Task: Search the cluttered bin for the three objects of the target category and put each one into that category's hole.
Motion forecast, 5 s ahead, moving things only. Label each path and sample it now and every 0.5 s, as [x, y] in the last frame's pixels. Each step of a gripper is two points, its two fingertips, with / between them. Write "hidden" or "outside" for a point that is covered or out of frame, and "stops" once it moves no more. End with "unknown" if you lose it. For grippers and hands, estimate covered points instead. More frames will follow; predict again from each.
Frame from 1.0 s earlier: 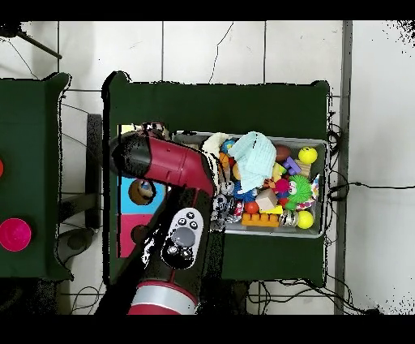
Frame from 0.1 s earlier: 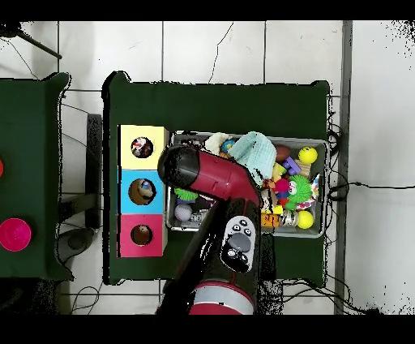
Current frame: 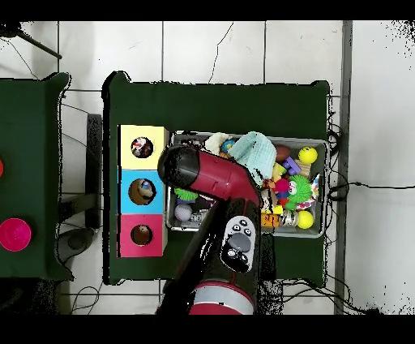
colorful patterned fabric pouch: [186, 149] [184, 153] hidden [186, 149] [191, 133] [164, 137] [140, 141] [141, 142] [141, 145] hidden hidden
gripper: [196, 156]/[196, 156] [181, 162]/[181, 162] [182, 164]/[182, 164] [201, 142]/[201, 142] [207, 123]/[207, 123] [178, 129]/[178, 129] [157, 133]/[157, 133] [159, 132]/[159, 132] [163, 131]/[163, 131] [156, 132]/[156, 132] [141, 141]/[141, 141]

